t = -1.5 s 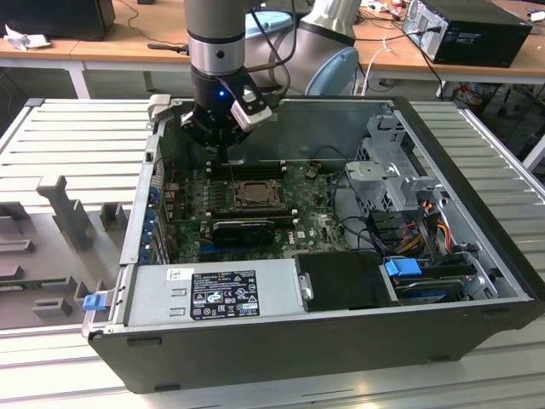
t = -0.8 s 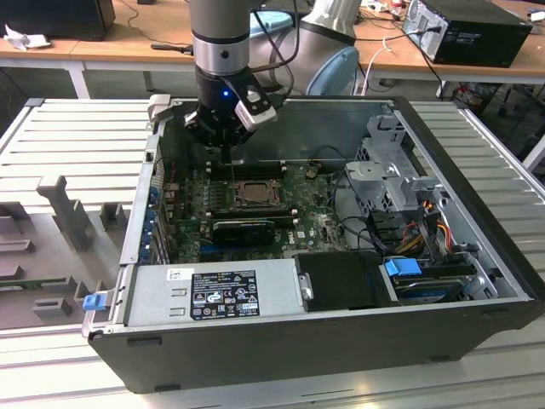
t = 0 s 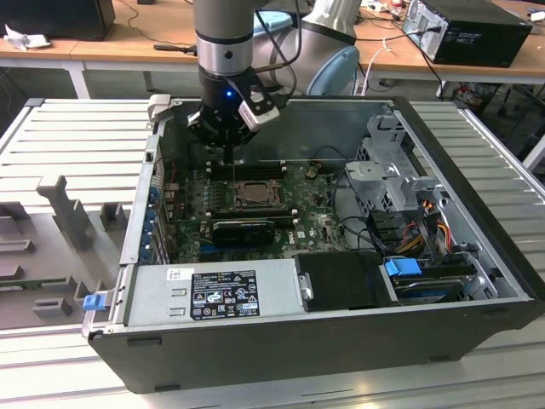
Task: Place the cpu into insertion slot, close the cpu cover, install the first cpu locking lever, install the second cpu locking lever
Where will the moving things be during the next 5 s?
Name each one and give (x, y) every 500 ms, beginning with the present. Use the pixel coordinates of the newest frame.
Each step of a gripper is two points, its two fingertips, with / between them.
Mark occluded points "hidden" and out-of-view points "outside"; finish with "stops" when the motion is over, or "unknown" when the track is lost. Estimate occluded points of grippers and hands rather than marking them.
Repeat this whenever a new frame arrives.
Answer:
metal CPU locking lever: (233, 169) (237, 170) (241, 171) (246, 172) (250, 173) (251, 174) stops
gripper: (228, 164)/(228, 164) (230, 164)/(230, 164) (236, 165)/(235, 165) (238, 162)/(238, 162) (239, 163)/(238, 163) (240, 164)/(240, 164) (247, 165)/(246, 165) (254, 168)/(254, 168) (257, 170)/(256, 170) (259, 172)/(259, 172) (261, 175)/(261, 175)

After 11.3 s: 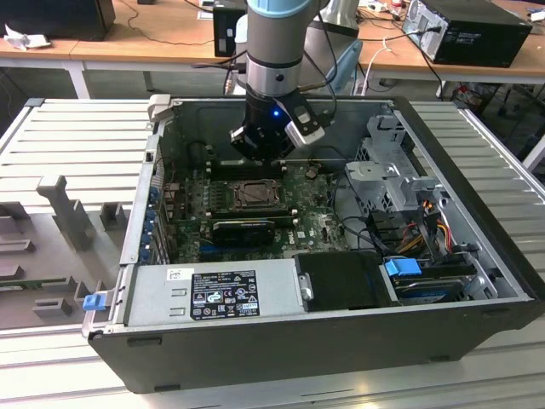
gripper: (265, 176)/(264, 176) (265, 178)/(265, 178) (266, 183)/(266, 183) (266, 185)/(266, 185) (267, 182)/(266, 182) (267, 184)/(267, 184) (267, 187)/(267, 187) (268, 188)/(267, 189) (268, 189)/(268, 189) (267, 191)/(266, 191) (267, 195)/(267, 195)

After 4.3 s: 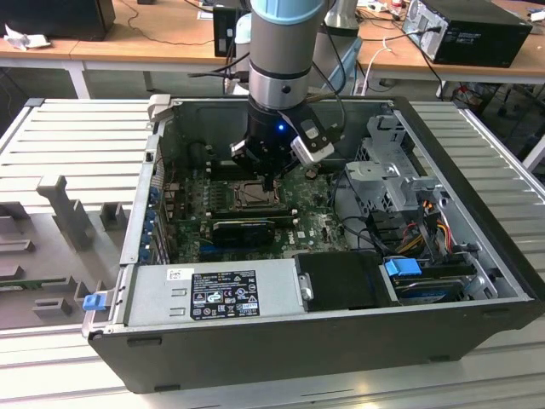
gripper: (267, 191)/(267, 191) (267, 192)/(266, 192) (267, 198)/(267, 198) (265, 200)/(264, 200) (260, 200)/(260, 200) (259, 201)/(258, 201) (258, 201)/(257, 201) (257, 200)/(257, 200) (254, 201)/(254, 201) (253, 202)/(252, 202) (249, 204)/(249, 204)

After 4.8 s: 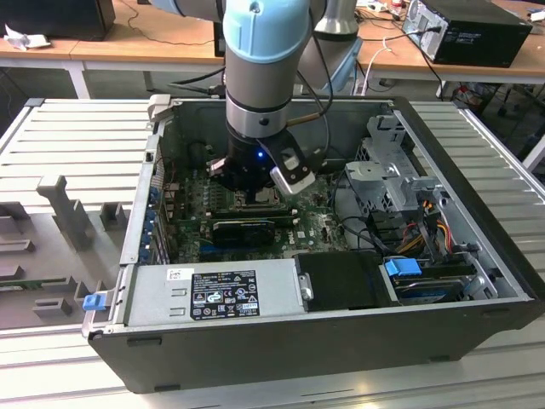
gripper: (250, 202)/(250, 202) (249, 207)/(249, 207) (247, 209)/(247, 209) (245, 210)/(245, 210) (244, 207)/(243, 207) (236, 207)/(235, 207) stops

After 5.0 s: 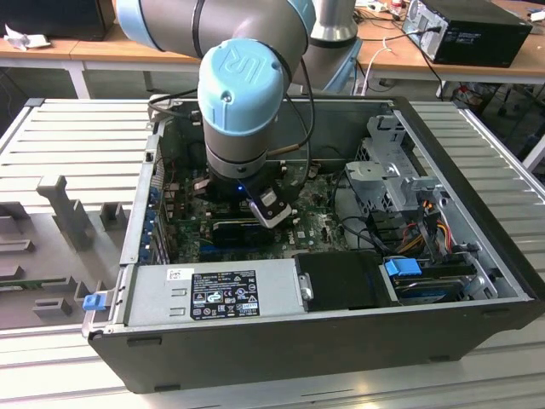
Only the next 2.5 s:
gripper: (234, 207)/(234, 207) (234, 207)/(233, 208) (233, 205)/(233, 205) (233, 202)/(233, 202) (233, 198)/(233, 198) (233, 196)/(233, 196)

